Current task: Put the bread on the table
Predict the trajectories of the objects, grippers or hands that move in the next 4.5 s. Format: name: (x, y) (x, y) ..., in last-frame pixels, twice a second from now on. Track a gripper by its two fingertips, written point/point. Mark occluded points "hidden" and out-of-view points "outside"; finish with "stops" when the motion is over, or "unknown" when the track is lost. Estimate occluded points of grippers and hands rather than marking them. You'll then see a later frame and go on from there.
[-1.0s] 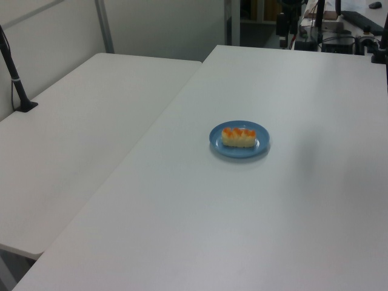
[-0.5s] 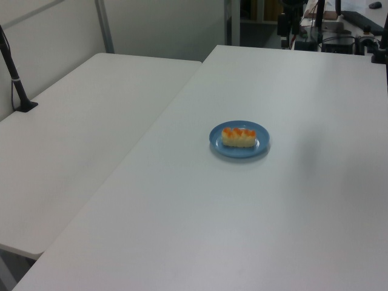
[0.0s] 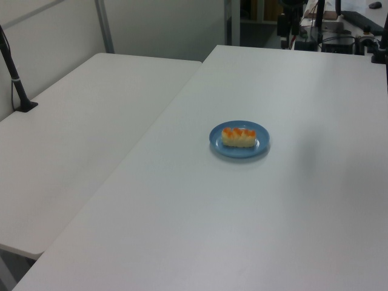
yellow bread with orange top: (239, 138) (239, 138) (239, 138) (239, 138) (239, 138) (236, 135) (237, 119) (252, 106) (256, 109) (256, 109)
gripper: (295, 36)/(286, 48) (279, 49)/(271, 62) (257, 74)/(248, 87) (249, 107)/(241, 122) (244, 132)/(238, 147) (241, 138)/(238, 143) (240, 120)/(238, 125) (257, 106)/(255, 111) (260, 99)/(256, 111) (254, 77)/(248, 91)

